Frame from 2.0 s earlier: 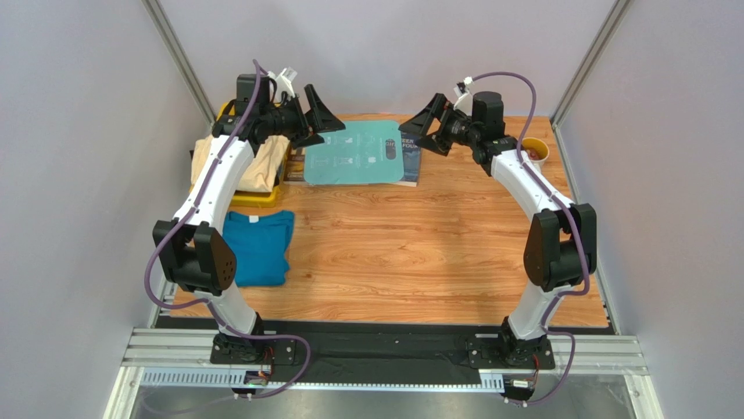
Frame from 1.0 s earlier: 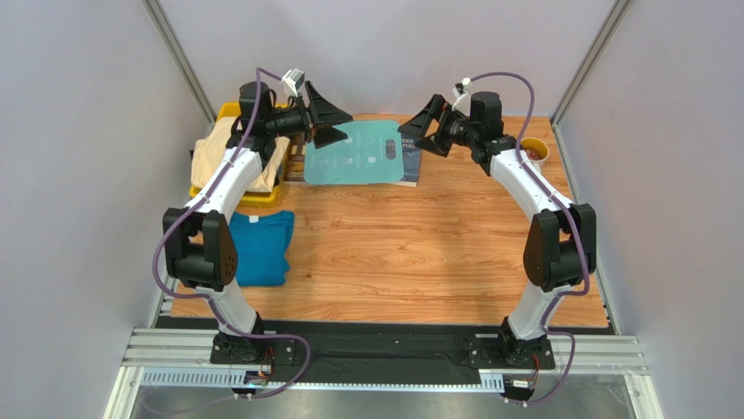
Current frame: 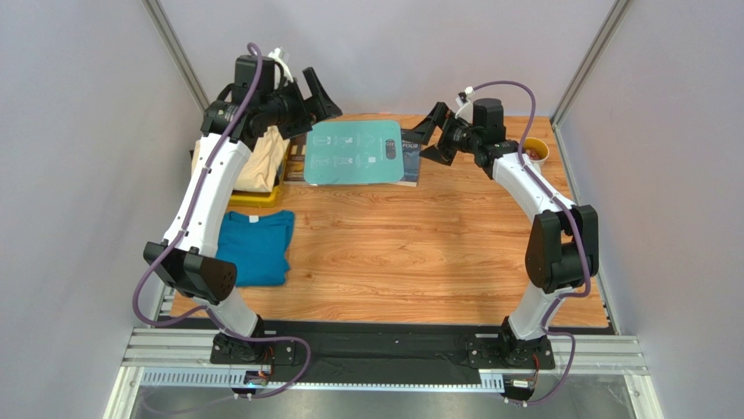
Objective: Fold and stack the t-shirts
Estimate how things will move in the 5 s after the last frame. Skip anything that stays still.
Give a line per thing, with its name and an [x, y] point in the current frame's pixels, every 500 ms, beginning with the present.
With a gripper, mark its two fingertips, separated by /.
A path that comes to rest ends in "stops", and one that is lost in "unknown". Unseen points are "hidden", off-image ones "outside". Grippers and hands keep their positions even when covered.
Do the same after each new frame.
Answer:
robot's left gripper: [312, 126]/[339, 112] [326, 148]/[345, 133] [274, 146]/[300, 137] [242, 160]/[270, 157] [247, 155]/[274, 152] [252, 163]/[276, 163] [248, 162]/[272, 161] [236, 163]/[259, 160] [237, 152]/[262, 148] [232, 149]/[257, 145] [236, 153]/[256, 151]
robot's right gripper: [403, 137]/[419, 153] [404, 140]/[420, 156] [414, 155]/[434, 173] [433, 174]/[454, 193] [435, 182]/[457, 200] [436, 185]/[458, 203] [436, 185]/[458, 203] [435, 186]/[457, 205] [430, 184]/[452, 203] stops

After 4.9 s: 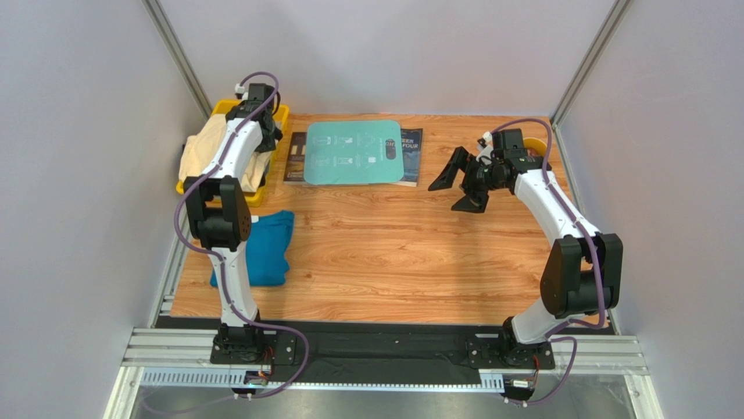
cream t-shirt: [226, 152] [226, 152] [253, 154] [273, 124] [358, 160] [390, 206] [394, 232] [397, 246] stops
robot's left gripper: [235, 153]/[257, 151] [247, 151]/[247, 151] [263, 133]/[263, 133] [276, 107]/[276, 107] [365, 158]/[365, 158] [394, 207]/[394, 207] [386, 234]/[388, 234] [389, 226]/[393, 226] [366, 211]/[375, 212] [352, 197]/[362, 198] [346, 194]/[355, 195]
robot's right gripper: [430, 189]/[451, 207] [430, 189]/[451, 207] [424, 179]/[444, 198] [422, 172]/[443, 190] [428, 152]/[450, 170] [447, 151]/[468, 171] [443, 167]/[464, 187] [441, 173]/[462, 192] [439, 214]/[462, 234] [430, 229]/[452, 247] [420, 229]/[436, 243]

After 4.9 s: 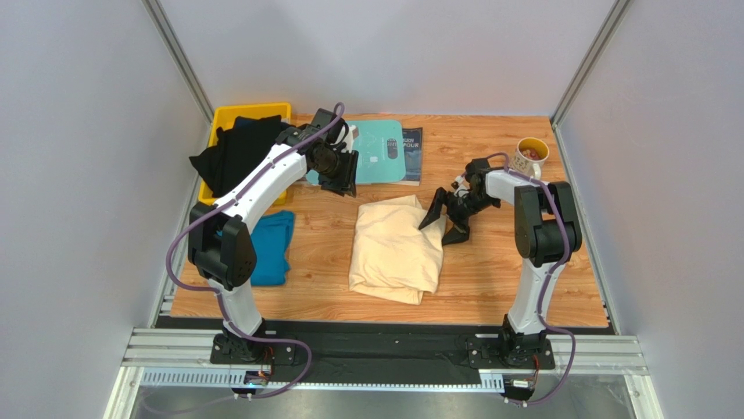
cream t-shirt: [399, 249] [394, 247] [404, 217] [382, 222] stops
robot's left gripper: [346, 194]/[355, 195] [344, 194]/[354, 194] [319, 179]/[329, 179] [283, 161]/[293, 159] [278, 175]/[288, 172] [278, 173]/[287, 170] [273, 172]/[282, 170] [276, 173]/[284, 170] [283, 170]/[290, 168] [299, 174]/[305, 171] [305, 176]/[312, 174]
robot's right gripper: [420, 228]/[438, 244] [429, 235]/[429, 235] [408, 175]/[408, 175] [350, 173]/[351, 173] [338, 182]/[351, 191] [329, 178]/[339, 185] [307, 199]/[313, 204] [359, 160]/[363, 166] [379, 175]/[380, 178] [388, 163]/[396, 178] [395, 192]/[408, 204]

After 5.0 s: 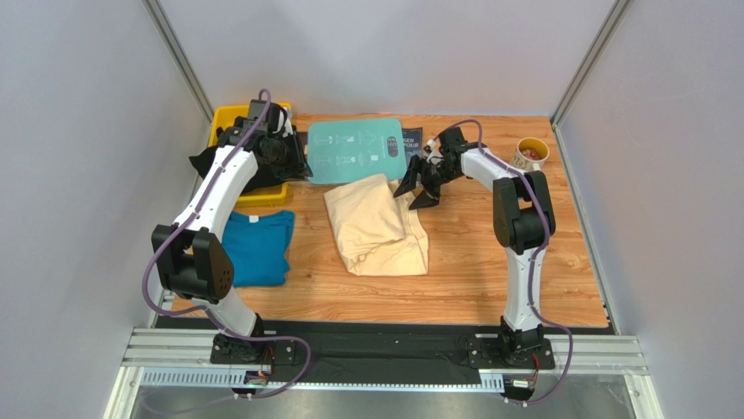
cream t-shirt: [378, 226] [378, 226] [377, 225] [374, 214] [399, 167] [452, 97] [380, 193] [344, 227] stops
robot's left gripper: [305, 177]/[312, 174] [306, 177]/[312, 175] [305, 178]/[312, 176] [292, 168]/[298, 166] [283, 170]/[289, 167] [286, 158]/[292, 156] [276, 172]/[282, 170] [271, 181]/[278, 179] [276, 183]/[282, 181] [281, 180]/[287, 178] [283, 181]/[289, 178]
robot's right gripper: [395, 196]/[409, 207] [388, 194]/[402, 205] [372, 200]/[372, 200] [346, 167]/[346, 167] [418, 95]/[418, 95] [465, 37]/[465, 37] [350, 123]/[350, 123] [309, 215]/[312, 217] [331, 173]/[338, 183] [385, 189]/[394, 198] [397, 202]/[407, 210]

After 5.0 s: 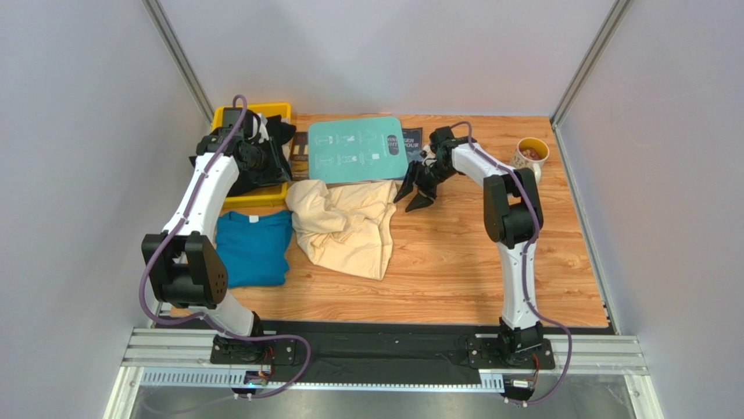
cream t-shirt: [344, 226] [344, 226] [344, 226] [343, 226] [354, 228] [394, 204] [420, 192] [415, 196] [419, 188] [426, 198] [429, 207]
robot's left gripper: [283, 181]/[289, 179] [288, 172]/[294, 170] [290, 175]/[296, 173] [292, 176]/[298, 174] [293, 174]/[299, 172] [299, 174]/[308, 171] [330, 182]/[341, 180] [338, 190]/[350, 189] [340, 190]/[352, 190] [349, 209]/[360, 209] [350, 224]/[360, 224]
robot's right gripper: [396, 202]/[406, 210] [394, 194]/[405, 202] [389, 191]/[399, 200] [391, 198]/[391, 198] [403, 209]/[403, 209] [419, 154]/[419, 154] [437, 126]/[437, 126] [437, 105]/[437, 105] [462, 94]/[462, 94] [471, 100]/[471, 100] [474, 115]/[474, 115]

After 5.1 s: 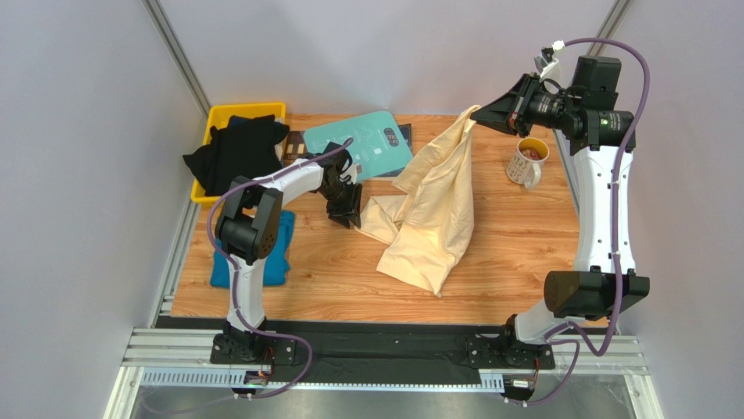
cream t-shirt: [429, 210] [429, 208] [424, 187] [402, 129] [401, 145] [402, 180] [414, 168] [418, 154] [413, 181] [413, 208] [396, 201]
robot's left gripper: [351, 227]/[360, 227] [362, 227]/[362, 227] [346, 142]/[346, 142] [279, 97]/[279, 97] [230, 92]/[230, 92] [206, 109]/[206, 109] [236, 146]/[236, 146] [231, 116]/[231, 116] [204, 115]/[204, 115] [248, 144]/[248, 144] [262, 166]/[262, 166]
robot's right gripper: [474, 116]/[474, 116] [473, 117]/[473, 117] [501, 97]/[501, 97] [545, 63]/[545, 63] [559, 60]/[559, 60] [579, 62]/[579, 62] [580, 103]/[580, 103] [589, 103]/[589, 103] [622, 138]/[622, 138] [580, 109]/[580, 109] [529, 150]/[529, 150]

